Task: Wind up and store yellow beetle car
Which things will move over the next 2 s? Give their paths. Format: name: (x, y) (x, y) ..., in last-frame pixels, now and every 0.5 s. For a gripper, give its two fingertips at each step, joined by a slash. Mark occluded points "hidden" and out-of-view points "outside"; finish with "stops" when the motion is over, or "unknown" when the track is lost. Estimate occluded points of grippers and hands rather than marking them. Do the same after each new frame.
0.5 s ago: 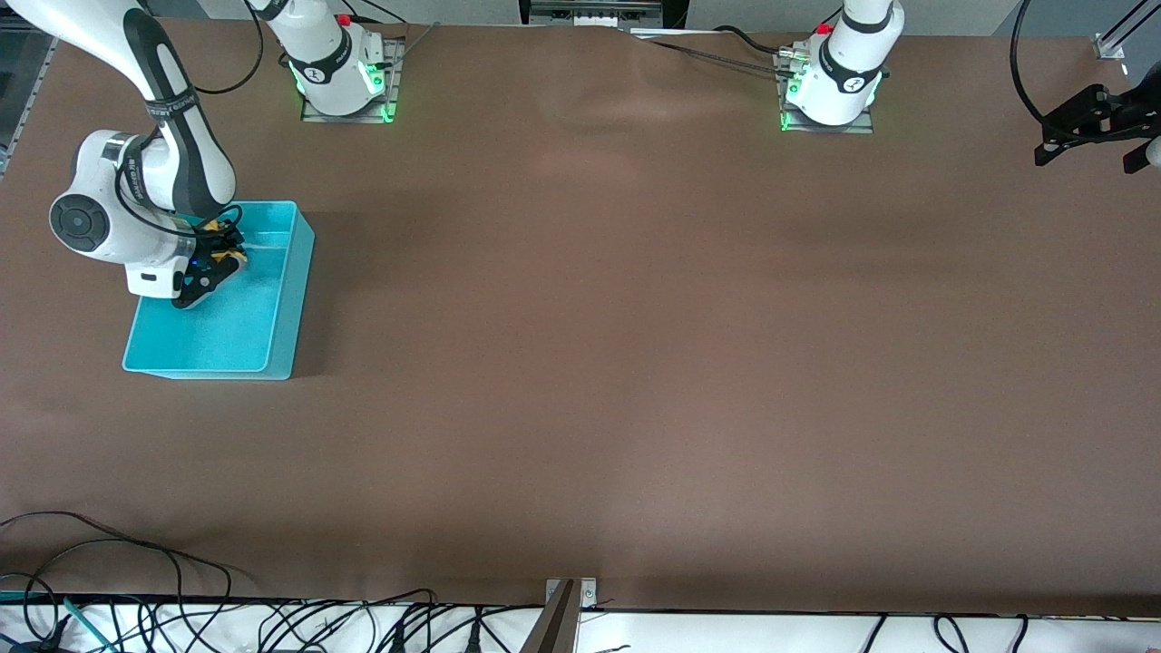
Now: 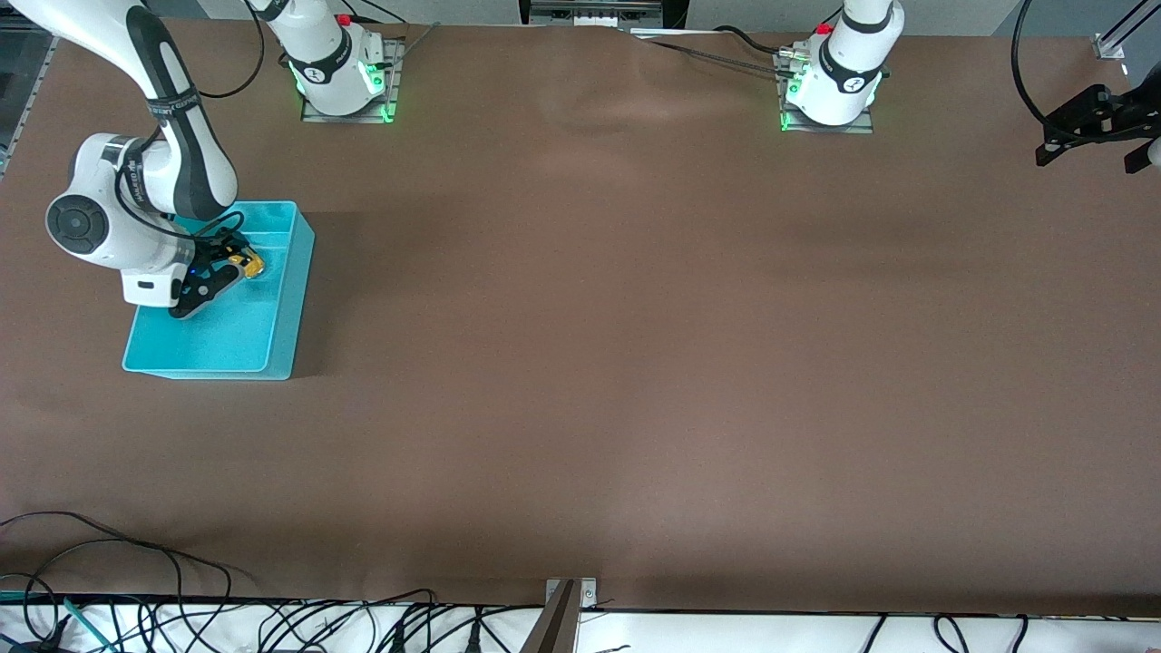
robot's right gripper: (205, 280)/(241, 253) (137, 323)/(191, 290) (149, 318)/(213, 295) (186, 293)/(252, 284) (176, 265)/(243, 263)

